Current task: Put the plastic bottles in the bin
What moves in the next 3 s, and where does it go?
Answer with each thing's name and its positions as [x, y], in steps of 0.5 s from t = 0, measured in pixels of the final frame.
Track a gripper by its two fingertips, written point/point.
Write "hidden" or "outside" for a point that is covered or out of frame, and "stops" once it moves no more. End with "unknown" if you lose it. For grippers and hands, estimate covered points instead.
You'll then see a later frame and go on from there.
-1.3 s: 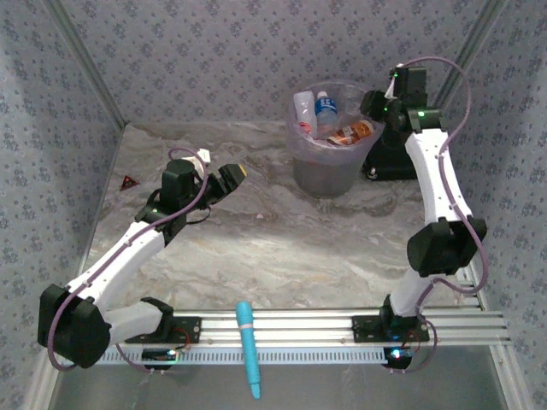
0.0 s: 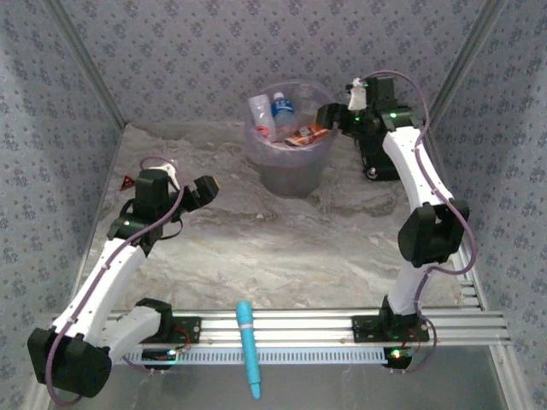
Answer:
bin with translucent purple liner: [291, 138] [263, 143] stops
robot's left gripper: [189, 196]/[213, 184] [175, 201]/[201, 190] [147, 213]/[179, 206] [151, 209]/[181, 205] [150, 200]/[179, 195] stops
robot's right gripper: [317, 120]/[335, 126] [299, 114]/[325, 121] [352, 179]/[382, 179] [355, 201]/[385, 199] [361, 194]/[391, 193] [364, 196]/[393, 196] [364, 196]/[393, 196]

